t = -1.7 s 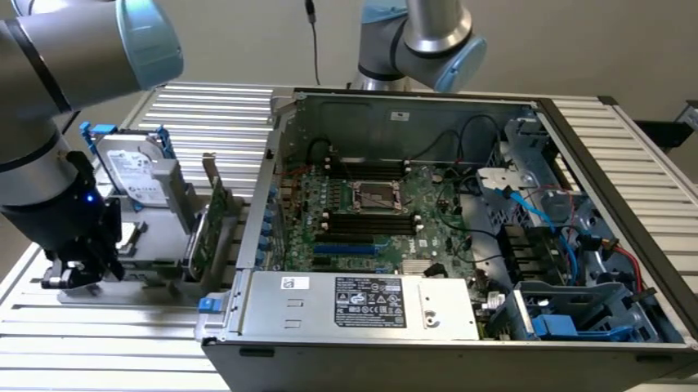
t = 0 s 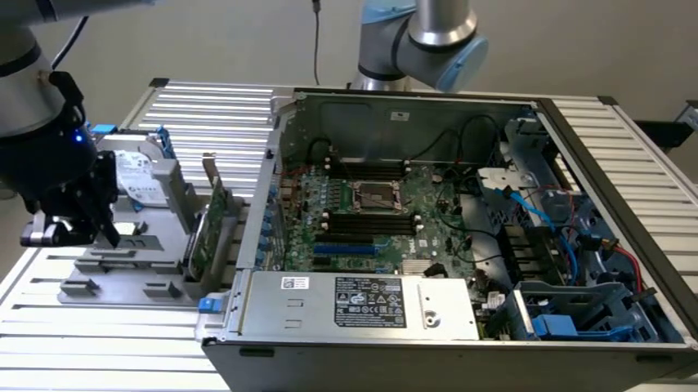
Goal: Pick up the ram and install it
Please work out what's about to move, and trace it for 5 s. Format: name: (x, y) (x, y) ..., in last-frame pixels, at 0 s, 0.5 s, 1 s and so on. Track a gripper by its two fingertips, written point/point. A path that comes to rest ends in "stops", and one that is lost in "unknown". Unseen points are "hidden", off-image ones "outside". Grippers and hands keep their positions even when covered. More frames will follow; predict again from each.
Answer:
green RAM stick: (100, 243) (113, 229) (125, 215) (138, 201) (150, 187) (169, 177) (190, 168) (211, 159) (230, 154) (251, 147) (270, 140)
gripper: (108, 245)/(107, 248) (119, 234)/(118, 237) (131, 221)/(129, 224) (144, 207)/(143, 210) (160, 192)/(159, 195) (177, 176)/(176, 179) (199, 166)/(198, 169) (222, 162)/(221, 165) (241, 156)/(241, 159) (260, 149)/(260, 152) (278, 143)/(278, 145)

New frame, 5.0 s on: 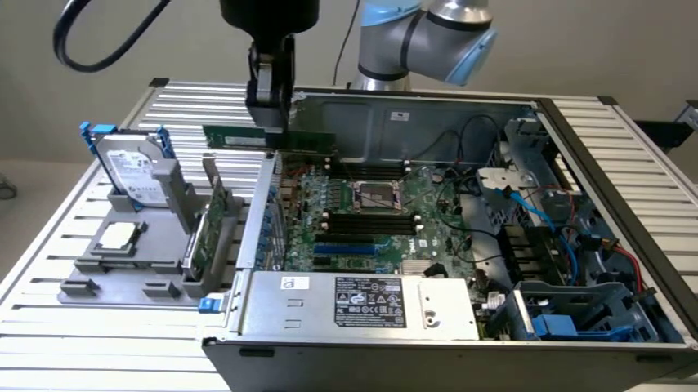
green RAM stick: (270, 140) (285, 137) (300, 133) (315, 129) (329, 125) (342, 123) (355, 122) (368, 120) (376, 119) stops
gripper: (278, 143)/(278, 145) (294, 136)/(294, 139) (309, 133)/(309, 135) (323, 130)/(323, 132) (335, 127)/(335, 130) (350, 125)/(350, 127) (365, 122)/(365, 124) (376, 120)/(376, 122) (383, 120)/(383, 122) stops

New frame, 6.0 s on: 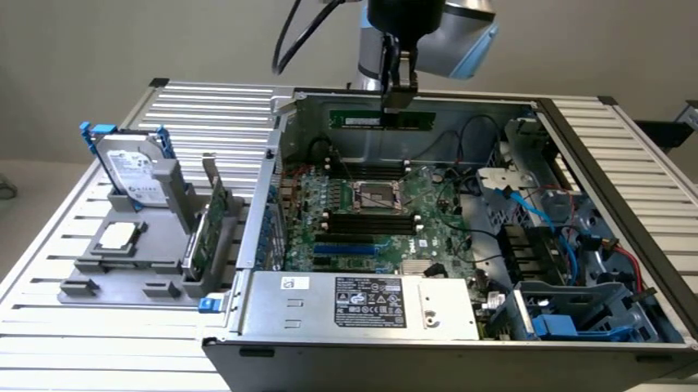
green RAM stick: (383, 120) (382, 127) (382, 134) (382, 141) (381, 148) (380, 153) (378, 158) (378, 163) (380, 169) (380, 173) (381, 178)
gripper: (386, 121)/(387, 123) (386, 121)/(387, 123) (386, 128)/(386, 130) (386, 141)/(387, 143) (386, 148)/(386, 150) (385, 154)/(385, 156) (384, 159)/(384, 161) (383, 164)/(383, 166) (384, 169)/(385, 171) (386, 174)/(387, 176) (386, 178)/(386, 180)

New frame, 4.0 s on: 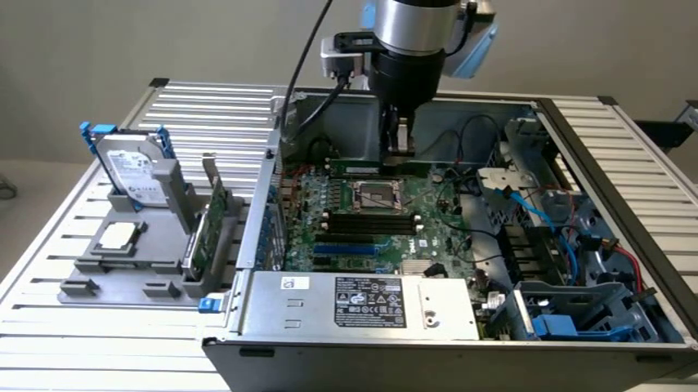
green RAM stick: (380, 169) (380, 173) (381, 178) (381, 182) (380, 187) (380, 192) (379, 197) (378, 201) (377, 205) (377, 210) (376, 213)
gripper: (384, 169)/(385, 171) (386, 174)/(387, 176) (386, 178)/(386, 180) (385, 183)/(385, 185) (384, 187)/(384, 189) (383, 192)/(383, 194) (383, 196)/(383, 198) (382, 200)/(382, 202) (381, 204)/(381, 206) (380, 209)/(381, 212) (379, 213)/(379, 216)

